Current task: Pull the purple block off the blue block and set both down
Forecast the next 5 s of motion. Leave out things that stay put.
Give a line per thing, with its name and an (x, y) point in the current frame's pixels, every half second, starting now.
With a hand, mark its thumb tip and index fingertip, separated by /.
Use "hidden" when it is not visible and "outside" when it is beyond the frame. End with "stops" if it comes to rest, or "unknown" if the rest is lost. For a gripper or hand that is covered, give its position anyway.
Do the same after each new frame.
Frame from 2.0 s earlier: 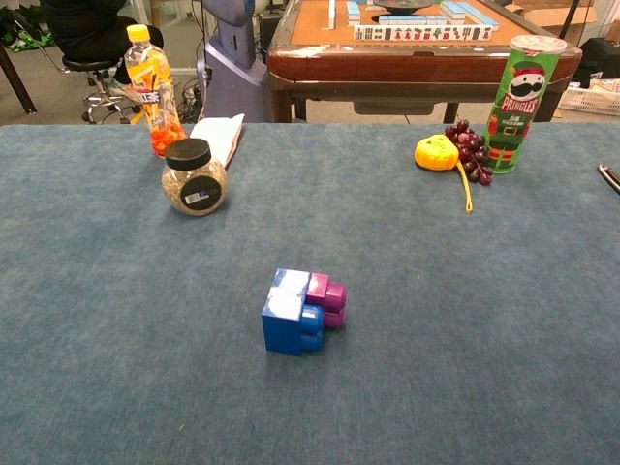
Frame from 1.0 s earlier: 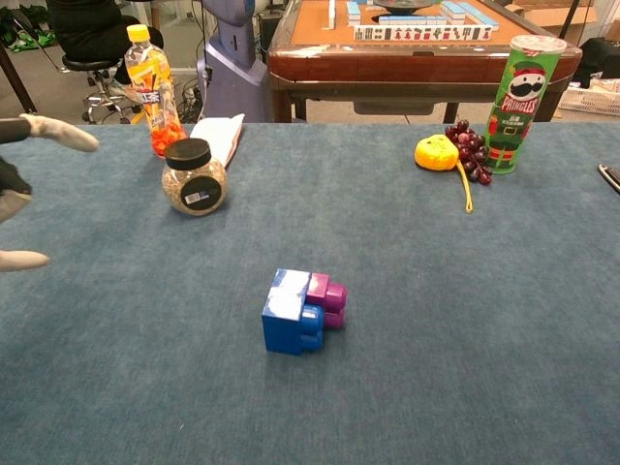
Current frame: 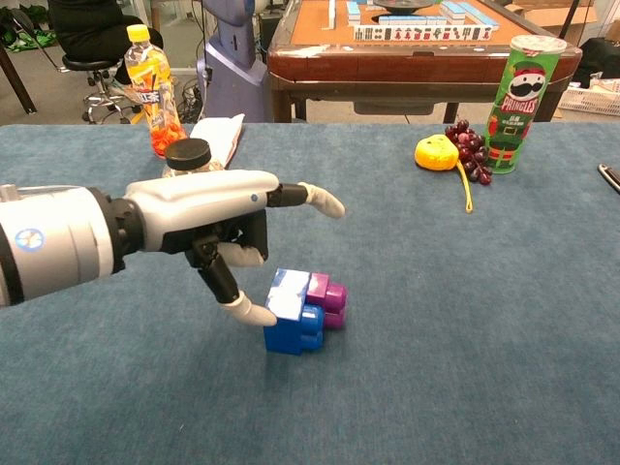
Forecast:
blue toy block: (292, 312) (292, 312) (292, 312) (292, 312) (293, 312) (295, 312) (297, 308) (289, 294) (264, 263) (266, 200) (286, 153)
purple toy block: (325, 301) (325, 301) (325, 301) (325, 301) (325, 301) (328, 301) (329, 297) (320, 282) (294, 248) (294, 180) (311, 128)
left robot hand: (274, 321)/(342, 213) (295, 335)/(358, 239) (272, 338)/(325, 260) (269, 336)/(311, 272) (276, 334)/(315, 274) (282, 332)/(316, 274) (286, 329)/(318, 270) (280, 315)/(307, 256) (257, 282)/(276, 223) (261, 212)/(270, 159) (283, 160)/(282, 110)
right robot hand: outside outside outside outside outside outside outside outside (573, 184)/(547, 139) (485, 145)/(466, 105) (407, 99)/(391, 64)

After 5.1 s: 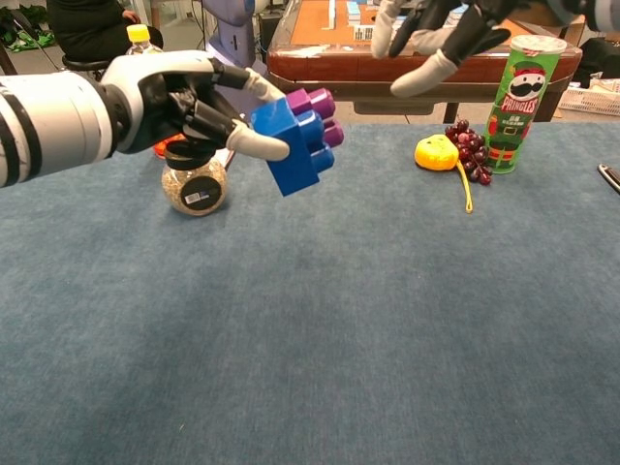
blue toy block: (291, 144) (294, 130) (297, 131) (297, 128) (299, 128) (302, 130) (306, 134) (311, 140) (315, 147) (313, 154) (303, 168)
purple toy block: (315, 119) (319, 103) (322, 103) (321, 100) (323, 100) (326, 102) (331, 105) (334, 109) (337, 111) (340, 115) (354, 123)
left robot hand: (288, 151)/(285, 102) (292, 137)/(289, 86) (295, 138)/(291, 85) (295, 134)/(290, 82) (297, 134)/(292, 82) (299, 136)/(295, 83) (304, 140)/(299, 87) (307, 148)/(302, 94) (308, 156)/(303, 101) (305, 164)/(303, 110) (296, 180)/(300, 127)
right robot hand: (393, 90)/(378, 55) (365, 86)/(350, 53) (354, 82)/(334, 52) (356, 92)/(334, 65) (352, 95)/(335, 72) (347, 100)/(334, 75) (342, 105)/(328, 78) (340, 109)/(327, 82) (338, 112)/(329, 86) (340, 114)/(332, 89) (354, 118)/(346, 93)

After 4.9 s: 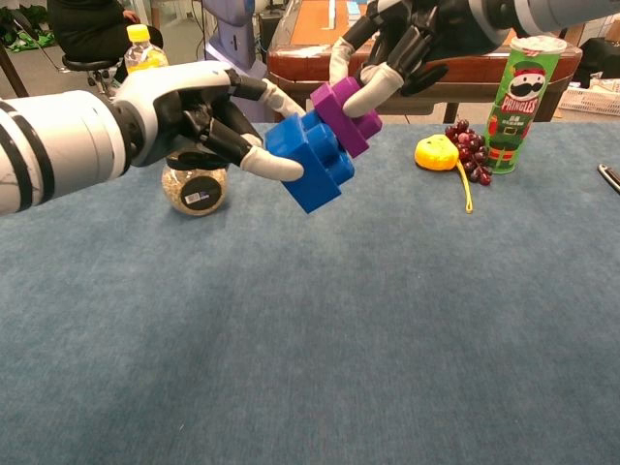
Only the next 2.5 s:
blue toy block: (308, 160) (283, 203) (259, 240) (241, 269) stops
purple toy block: (346, 116) (386, 149) (424, 191) (399, 253) (373, 276) (362, 295)
left robot hand: (301, 171)/(303, 118) (277, 216)/(287, 162) (253, 257)/(269, 202) (219, 276)/(242, 181) (104, 220)/(122, 127) outside
right robot hand: (346, 110)/(338, 85) (387, 146)/(376, 122) (425, 192)/(411, 170) (446, 215)/(392, 149) (513, 169)/(455, 97) outside

